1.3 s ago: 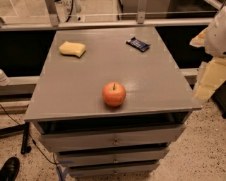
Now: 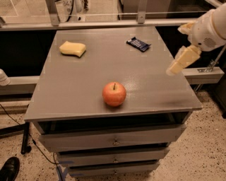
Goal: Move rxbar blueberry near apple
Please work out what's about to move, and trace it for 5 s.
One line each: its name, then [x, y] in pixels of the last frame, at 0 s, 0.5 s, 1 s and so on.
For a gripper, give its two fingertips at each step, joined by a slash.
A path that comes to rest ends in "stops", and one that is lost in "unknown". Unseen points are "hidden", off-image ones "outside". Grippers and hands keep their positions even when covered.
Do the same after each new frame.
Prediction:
dark blue rxbar blueberry: [138, 44] [138, 44] [138, 44] [138, 44] [138, 44] [138, 44] [136, 45] [132, 46] [129, 48] [129, 53] [138, 63]
robot gripper with yellow fingers: [169, 73]/[179, 29] [157, 64]/[169, 30] [146, 56]/[159, 32] [138, 51]/[150, 34] [134, 53]/[144, 39] [132, 52]/[140, 40] [131, 49]/[136, 41] [130, 48]/[133, 43] [128, 51]/[131, 44] [130, 56]/[132, 48] [140, 66]/[139, 56]

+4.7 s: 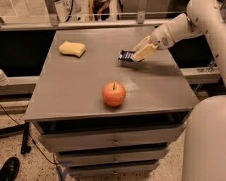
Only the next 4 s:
dark blue rxbar blueberry: [131, 56] [141, 66] [149, 75] [148, 82] [145, 86] [142, 87] [141, 89] stops
robot gripper with yellow fingers: [133, 59]/[133, 50] [142, 69]/[141, 59] [150, 78]/[148, 68] [150, 86]/[147, 74] [148, 89]/[144, 77] [145, 91]/[141, 78] [147, 96]/[138, 75] [154, 100]/[141, 70] [167, 99]/[151, 63]

